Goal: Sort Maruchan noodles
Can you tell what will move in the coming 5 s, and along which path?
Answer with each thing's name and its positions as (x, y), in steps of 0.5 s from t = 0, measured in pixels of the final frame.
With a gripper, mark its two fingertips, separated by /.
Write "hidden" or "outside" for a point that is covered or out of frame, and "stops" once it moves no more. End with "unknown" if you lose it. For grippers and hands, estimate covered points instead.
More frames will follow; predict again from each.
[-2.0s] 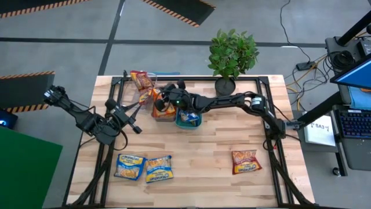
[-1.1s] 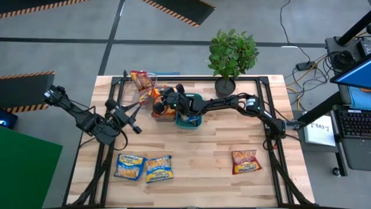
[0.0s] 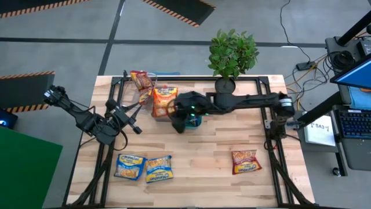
red noodle packet: (246, 162) (244, 162) (242, 161) (238, 160) (222, 155) (207, 151) (195, 147) (195, 147) (193, 147) (191, 147) (190, 146)
robot's left gripper: (140, 103)/(141, 104) (140, 103)/(142, 105) (141, 104)/(143, 106) (142, 105)/(144, 107) (146, 110)/(147, 112) (163, 142)/(163, 145) (179, 151)/(179, 153) (185, 149)/(185, 151) (184, 147)/(183, 148) stops
robot's right gripper: (169, 114)/(169, 114) (226, 150)/(226, 150) (245, 161)/(245, 161) (226, 160)/(226, 160) (195, 150)/(195, 150) (204, 151)/(205, 150) (213, 145)/(213, 145) (207, 149)/(211, 146) (197, 151)/(203, 147) (188, 152)/(192, 148) (189, 150)/(190, 149)

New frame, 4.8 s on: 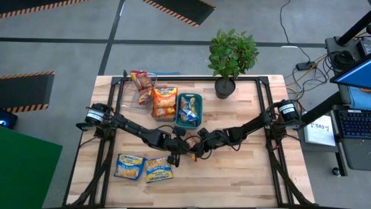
red noodle packet: (190, 147) (190, 145) (191, 141) (194, 141) (192, 145) (187, 146) (185, 147) (185, 146) (182, 135) (178, 116) (163, 99)
robot's left gripper: (185, 146)/(184, 147) (184, 146)/(183, 147) (179, 147)/(178, 149) (176, 144)/(175, 145) (176, 136)/(174, 146) (179, 132)/(176, 146) (183, 144)/(177, 157) (184, 145)/(181, 153) (184, 146)/(183, 148) (181, 134)/(181, 136) (144, 88)/(145, 89)
robot's right gripper: (188, 151)/(191, 148) (190, 149)/(190, 148) (190, 144)/(190, 144) (195, 143)/(195, 143) (192, 148)/(192, 148) (192, 150)/(192, 150) (190, 149)/(190, 149) (189, 151)/(189, 151) (191, 149)/(191, 146) (202, 134)/(203, 124) (208, 122)/(211, 112)

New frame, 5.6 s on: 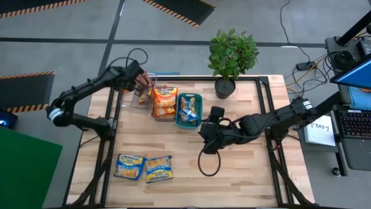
red noodle packet: (137, 82) (134, 85) (132, 90) stops
blue noodle packet: (159, 169) (159, 169) (159, 169) (159, 169) (159, 169) (159, 169) (159, 169) (159, 169) (163, 163) (168, 148) (169, 145)
robot's left gripper: (128, 84)/(130, 84) (129, 85)/(130, 86) (130, 89)/(131, 90) (132, 91)/(134, 93) (128, 82)/(132, 86) (139, 94)/(143, 98) (155, 136)/(156, 142) (155, 166)/(155, 170) (158, 168)/(158, 170) (162, 152)/(162, 153) (162, 149)/(162, 149)
robot's right gripper: (199, 132)/(200, 122) (199, 133)/(201, 124) (202, 135)/(205, 125) (204, 140)/(206, 131) (203, 138)/(206, 129) (196, 142)/(198, 133) (194, 141)/(195, 132) (190, 139)/(192, 130) (189, 138)/(191, 129) (188, 143)/(190, 134) (192, 145)/(196, 140)

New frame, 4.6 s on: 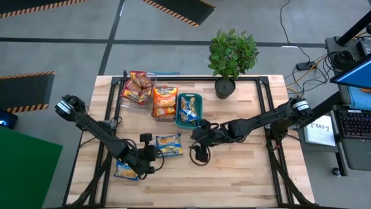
blue noodle packet: (169, 145) (169, 145) (169, 145) (168, 145) (167, 145) (167, 144) (166, 144) (166, 145) (167, 146) (174, 127) (184, 96)
robot's left gripper: (162, 152)/(162, 152) (162, 147)/(162, 148) (161, 146)/(161, 146) (161, 149)/(161, 149) (160, 148)/(160, 148) (160, 147)/(160, 148) (160, 147)/(160, 147) (161, 147)/(161, 148) (160, 149)/(161, 149) (157, 141)/(157, 141) (147, 115)/(147, 115)
robot's right gripper: (189, 147)/(190, 138) (190, 143)/(195, 139) (187, 137)/(191, 133) (175, 147)/(179, 142) (171, 148)/(175, 144) (171, 148)/(175, 144) (172, 145)/(176, 141) (167, 147)/(170, 143) (169, 145)/(169, 145) (173, 131)/(173, 131) (185, 96)/(185, 96)

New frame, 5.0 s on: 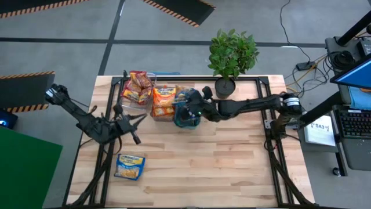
blue noodle packet: (184, 96) (187, 100) (187, 100) (187, 100) (188, 100) stops
blue noodle packet: (130, 167) (130, 167) (130, 167) (130, 167) (130, 167) (130, 167) (130, 167) (140, 163) (152, 159) (161, 155) (166, 152)
robot's left gripper: (147, 115)/(147, 115) (146, 113)/(146, 113) (146, 113)/(146, 113) (146, 113)/(146, 113) (147, 114)/(147, 114) (147, 113)/(147, 114) (147, 114)/(147, 114) (146, 154)/(146, 154) (134, 161)/(134, 161) (157, 151)/(157, 151) (160, 155)/(160, 155)
robot's right gripper: (185, 96)/(185, 96) (189, 100)/(190, 100) (190, 101)/(194, 99) (189, 94)/(190, 93) (186, 99)/(186, 99) (185, 99)/(185, 99) (186, 112)/(186, 112) (195, 126)/(195, 126) (195, 126)/(195, 126) (193, 126)/(193, 126) (204, 147)/(204, 147)

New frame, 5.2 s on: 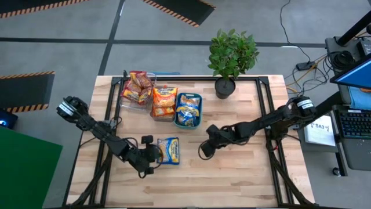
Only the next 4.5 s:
blue noodle packet: (168, 151) (167, 151) (167, 151) (168, 150) (167, 150) (166, 149) (171, 136) (180, 113) (186, 100) (187, 100)
robot's left gripper: (162, 155)/(162, 155) (161, 153)/(161, 153) (161, 153)/(161, 153) (162, 153)/(162, 153) (163, 153)/(163, 153) (164, 154)/(164, 154) (158, 151)/(158, 151) (153, 131)/(153, 131) (156, 126)/(156, 126) (163, 121)/(163, 121)
robot's right gripper: (205, 147)/(205, 147) (199, 146)/(202, 144) (188, 149)/(192, 146) (178, 152)/(183, 148) (168, 153)/(173, 148) (167, 149)/(168, 147) (167, 141)/(167, 141) (181, 101)/(181, 101) (189, 102)/(189, 102) (189, 101)/(192, 99)

